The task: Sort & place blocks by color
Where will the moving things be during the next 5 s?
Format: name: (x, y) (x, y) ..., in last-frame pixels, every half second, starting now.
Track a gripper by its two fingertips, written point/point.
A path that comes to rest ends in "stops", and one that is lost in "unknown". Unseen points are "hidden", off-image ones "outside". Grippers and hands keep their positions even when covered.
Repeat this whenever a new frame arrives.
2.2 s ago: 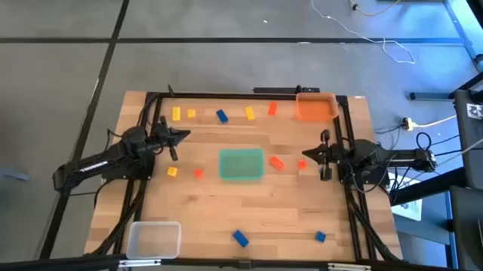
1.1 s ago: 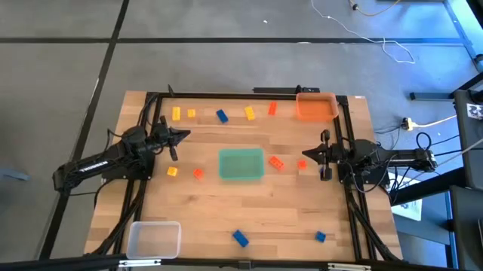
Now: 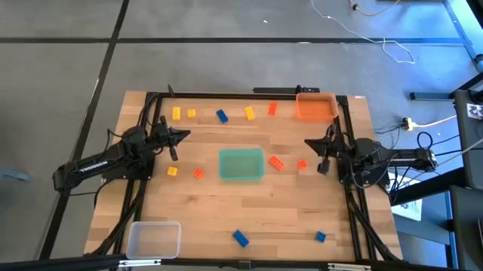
small red brick: (302, 164) (302, 164) (302, 164) hidden hidden hidden (302, 164) (302, 164) (297, 163) (295, 163) (292, 163)
robot's right gripper: (304, 140)/(305, 140) (302, 138)/(302, 138) (308, 146)/(310, 143) (305, 162)/(305, 151) (308, 169)/(306, 159) (305, 172)/(302, 163) (305, 170)/(303, 160) (305, 170)/(303, 161) (297, 169)/(296, 160) stops

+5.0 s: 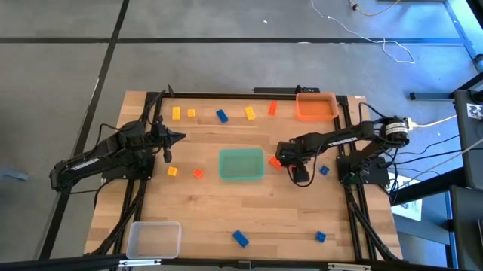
small red brick: (292, 163) hidden hidden hidden hidden (308, 103) (305, 106) (302, 109) stops
robot's left gripper: (186, 136)/(186, 136) (186, 136)/(186, 136) (186, 135)/(186, 135) (184, 125)/(184, 125) (197, 117)/(197, 117) (205, 116)/(205, 116) (206, 117)/(206, 117) (206, 117)/(206, 117) (204, 120)/(204, 121) (205, 124)/(205, 124) (206, 130)/(206, 130)
robot's right gripper: (295, 170)/(294, 160) (293, 167)/(293, 161) (282, 152)/(285, 147) (289, 124)/(294, 120) (304, 103)/(310, 101) (303, 106)/(309, 104) (300, 109)/(306, 107) (302, 108)/(312, 104) (289, 126)/(296, 118) (282, 159)/(285, 148) (276, 164)/(282, 154)

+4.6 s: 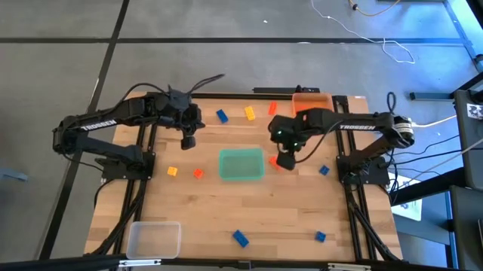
long red brick: (276, 163) hidden (276, 163) (278, 163) (278, 162) hidden hidden hidden (309, 108) stops
robot's right gripper: (279, 161)/(283, 150) (276, 165)/(282, 155) (272, 165)/(278, 155) (276, 169)/(281, 159) (278, 164)/(281, 159) (281, 147)/(284, 142) (298, 112)/(303, 109) (305, 106)/(311, 103) (306, 108)/(312, 105) (304, 109)/(314, 105) (306, 111)/(316, 106)

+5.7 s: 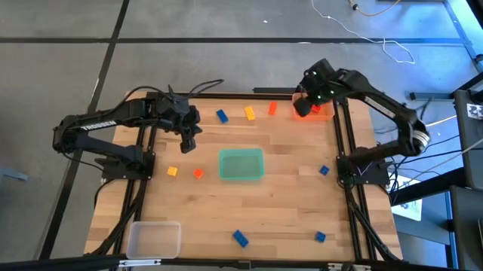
robot's left gripper: (202, 131)/(202, 131) (192, 145)/(194, 148) (192, 160)/(192, 164) (195, 162)/(196, 167) (194, 164)/(196, 169) (197, 162)/(197, 175) (200, 164)/(197, 177) (201, 169)/(197, 181) (202, 171)/(198, 183) stops
robot's right gripper: (295, 108)/(303, 101) (290, 116)/(295, 106) (287, 131)/(288, 120) stops

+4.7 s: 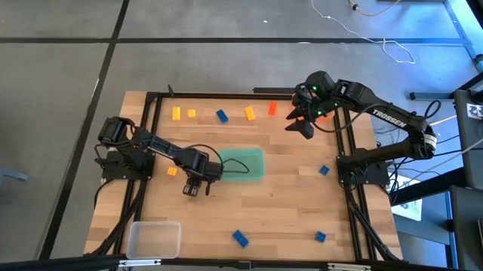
small red brick: hidden hidden (209, 152) (226, 142) (243, 132) (245, 125) (249, 126) (250, 126) (250, 127) (252, 121) hidden
robot's left gripper: (201, 174)/(199, 180) (202, 174)/(201, 180) (212, 150)/(213, 155) (231, 131)/(231, 136) (247, 133)/(246, 137) (248, 125)/(247, 129) (250, 127)/(250, 130) (252, 128)/(252, 132) (252, 129)/(251, 133) (250, 117)/(249, 123) (241, 106)/(242, 113)
robot's right gripper: (285, 130)/(286, 119) (284, 128)/(285, 117) (277, 121)/(278, 109) (275, 121)/(275, 109) (262, 128)/(256, 114) (255, 134)/(248, 120) (249, 136)/(243, 122) (247, 137)/(242, 127) (246, 135)/(243, 129) (248, 126)/(246, 121) (259, 108)/(260, 102)

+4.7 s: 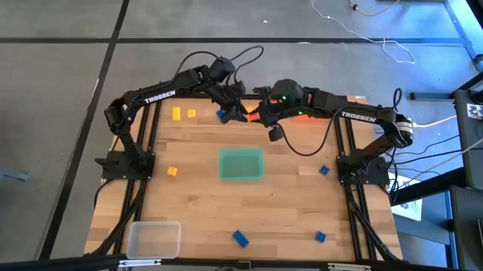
small red brick: (254, 117) hidden hidden hidden (314, 110) stops
robot's left gripper: (248, 113)/(248, 119) (241, 106)/(242, 114) (240, 109)/(241, 118) (239, 106)/(240, 116) (236, 107)/(238, 117) (234, 109)/(236, 118) (212, 116)/(218, 123) (183, 146)/(192, 152) (165, 167)/(173, 173) (164, 171)/(172, 177) (166, 171)/(174, 176)
robot's right gripper: (251, 120)/(249, 115) (274, 100)/(275, 95) (303, 100)/(307, 98) (304, 106)/(309, 105) (304, 106)/(309, 105) (303, 105)/(309, 103) (296, 105)/(303, 102) (277, 100)/(282, 94) (265, 93)/(269, 84) (263, 95)/(265, 86) (262, 98)/(264, 89)

